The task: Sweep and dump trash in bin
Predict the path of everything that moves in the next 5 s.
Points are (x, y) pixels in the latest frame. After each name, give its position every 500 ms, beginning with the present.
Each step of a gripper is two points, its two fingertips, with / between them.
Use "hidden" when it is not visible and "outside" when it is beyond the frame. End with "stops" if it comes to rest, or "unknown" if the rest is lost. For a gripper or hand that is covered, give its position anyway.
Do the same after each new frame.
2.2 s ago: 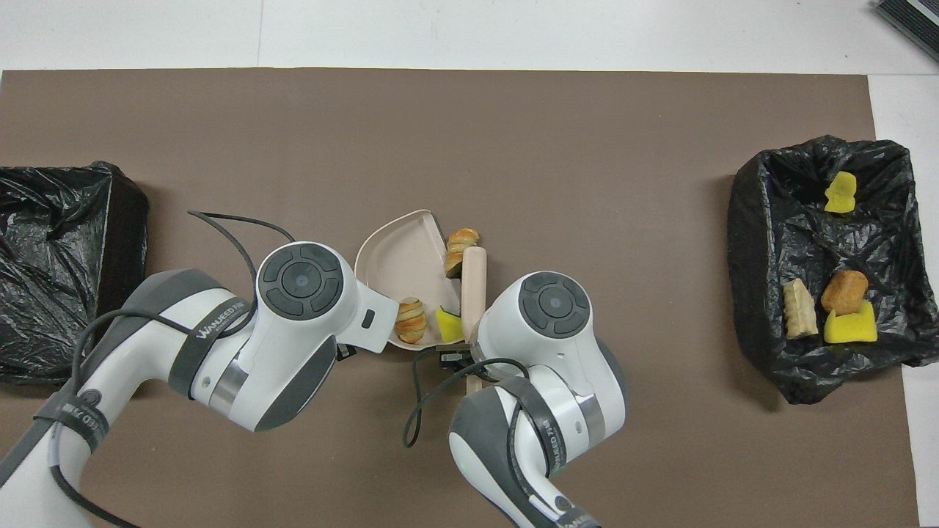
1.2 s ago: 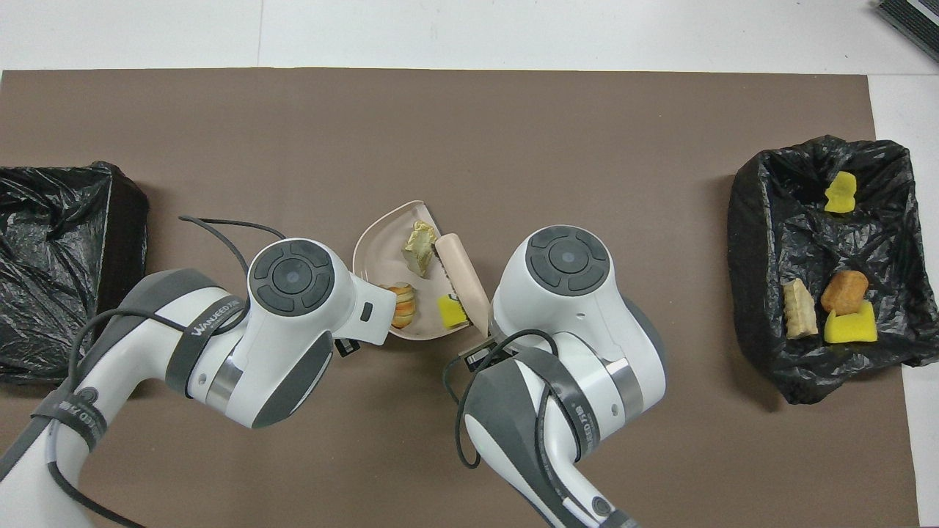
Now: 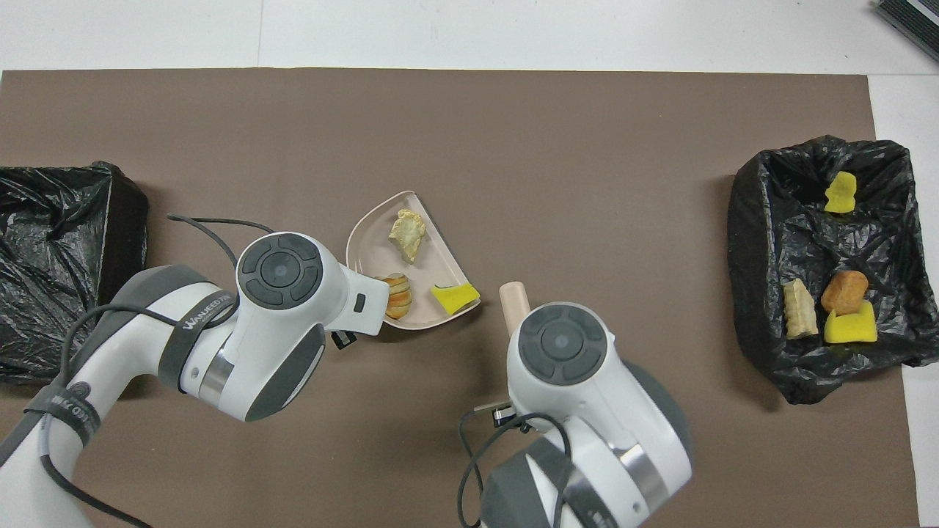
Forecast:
beige dustpan: (396, 274) (391, 268) (294, 204) (137, 194) (33, 215) (20, 253) (9, 291) (6, 326) hidden (12, 279) (48, 198)
beige hand brush: (533, 373) (488, 429) (461, 437) stops
striped orange croissant: (396, 296) (393, 291) (304, 223) (150, 218) (48, 233) hidden hidden hidden (63, 261) stops
pale pastry piece: (408, 233) (402, 228) (286, 157) (119, 151) (16, 166) hidden hidden hidden (50, 299) (64, 302) (68, 302)
yellow sponge piece: (455, 298) (453, 290) (363, 197) (202, 192) (83, 224) (26, 272) (8, 308) (19, 342) (50, 344) (59, 343) (59, 343)
robot's left gripper: (335, 315)/(325, 299) (334, 313)/(324, 298) (250, 267)/(233, 256) (95, 256)/(73, 249) outside outside outside outside outside outside outside
robot's right gripper: (552, 412)/(536, 415) (504, 475)/(488, 477) (473, 478)/(458, 479) (495, 466)/(442, 468) (545, 417)/(476, 429) (670, 337)/(592, 350) (800, 286)/(717, 298) (923, 270)/(833, 269) outside/(867, 261) outside/(859, 262) outside/(858, 268)

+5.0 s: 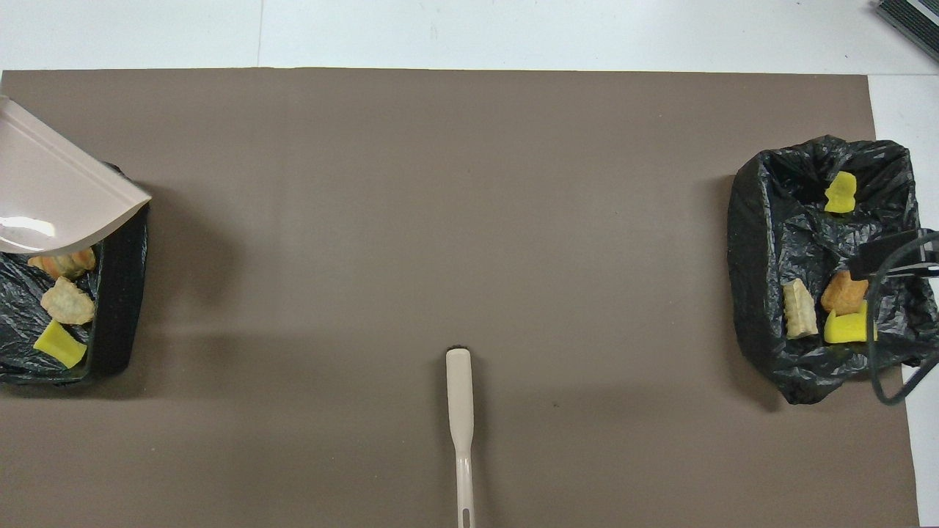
beige dustpan: (41, 198) (221, 191) (378, 194) (432, 211) (461, 226) stops
robot's left gripper: outside (180, 257)/(155, 251) (375, 249)/(354, 247) (449, 266)/(430, 265) (463, 283)/(445, 281) (462, 264)/(424, 264) (380, 211)/(320, 222) (249, 226)/(179, 234) (151, 233)/(74, 238) (91, 249)/outside (78, 267)/outside

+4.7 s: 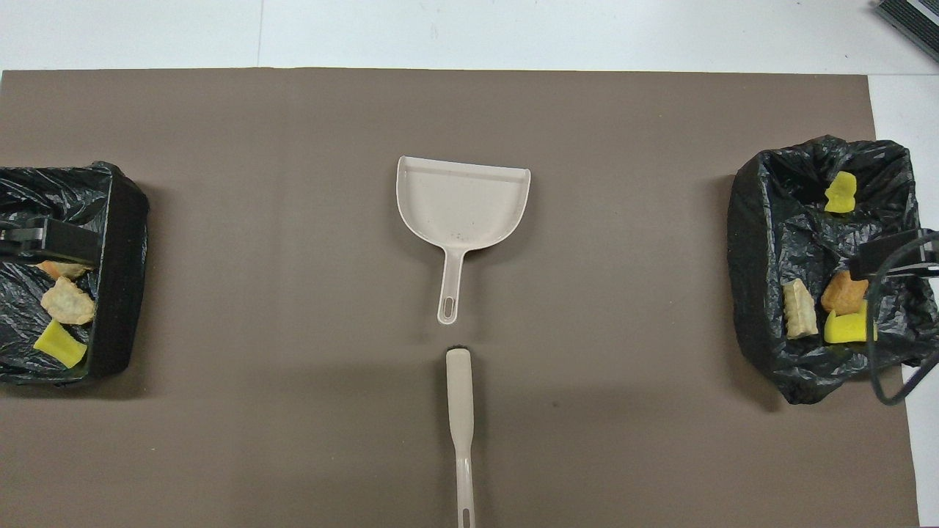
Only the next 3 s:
robot's left gripper: (89, 256)/outside (64, 267)/outside (66, 275)/outside stops

